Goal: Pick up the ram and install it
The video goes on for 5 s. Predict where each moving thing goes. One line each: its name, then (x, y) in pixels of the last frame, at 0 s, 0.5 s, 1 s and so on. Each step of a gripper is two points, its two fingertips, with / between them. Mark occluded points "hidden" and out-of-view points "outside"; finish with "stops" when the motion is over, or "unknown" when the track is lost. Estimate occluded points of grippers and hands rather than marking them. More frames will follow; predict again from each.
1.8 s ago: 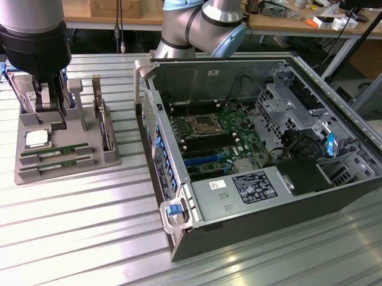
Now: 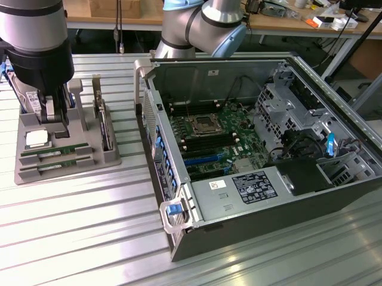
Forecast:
gripper: (63, 125)/(64, 136) (64, 127)/(64, 138) (65, 129)/(65, 140) (65, 131)/(66, 141) (66, 132)/(66, 143) (66, 133)/(67, 144) (66, 135)/(67, 145) (65, 136)/(66, 147) stops

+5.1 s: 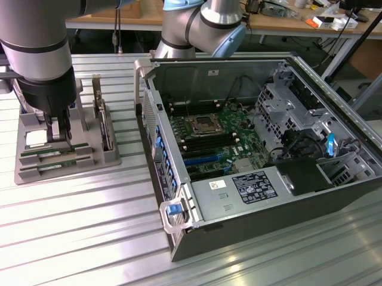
gripper: (66, 139)/(67, 150) (66, 140)/(67, 151) (65, 142)/(66, 152) (65, 142)/(65, 153) (65, 144)/(66, 154) (66, 145)/(66, 156) (66, 147)/(66, 158) (65, 149)/(66, 159) (64, 150)/(65, 160) (62, 154)/(64, 164) (62, 156)/(63, 166)

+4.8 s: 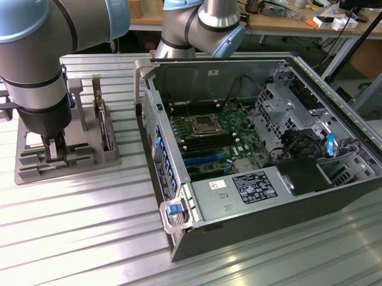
green RAM stick: (56, 166) (56, 165) (56, 165) (56, 165) (56, 164) (54, 161) (53, 158) (52, 156) stops
gripper: (62, 155)/(63, 165) (62, 158)/(63, 168) (63, 161)/(63, 164) (63, 162)/(63, 163) (62, 161)/(62, 162) (61, 159)/(61, 160) (59, 155)/(60, 156) (58, 152)/(58, 153) stops

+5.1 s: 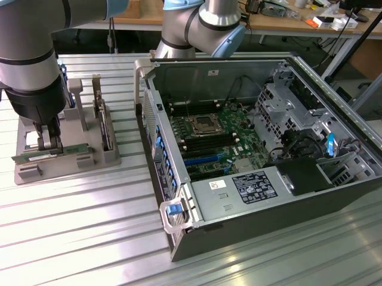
green RAM stick: (50, 154) (49, 151) (48, 149) (47, 147) (45, 144) (43, 140) (41, 138) (40, 136) (40, 135) (39, 134) (37, 130)
gripper: (58, 151)/(58, 152) (57, 149)/(57, 150) (56, 147)/(56, 148) (54, 143)/(54, 144) (53, 140)/(53, 141) (51, 136)/(51, 137) (50, 134)/(50, 134) (50, 132)/(50, 133) (49, 131)/(49, 132) (48, 129)/(48, 130) (47, 126)/(47, 127)

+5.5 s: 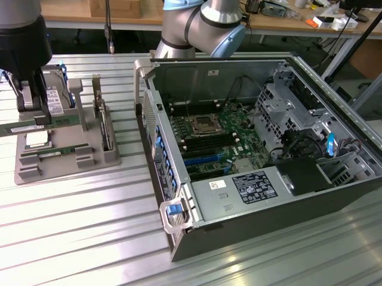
green RAM stick: (35, 126) (33, 122) (32, 119) (30, 116) (29, 113) (27, 109) (25, 105) (25, 102) (29, 100) (33, 99) (37, 97)
gripper: (45, 122)/(46, 123) (44, 119)/(44, 120) (42, 114)/(42, 115) (41, 112)/(41, 113) (39, 109)/(40, 109) (37, 104)/(38, 105) (36, 100)/(36, 101) (34, 96)/(34, 97) (33, 93)/(33, 94) (33, 93)/(33, 94) (36, 93)/(36, 94)

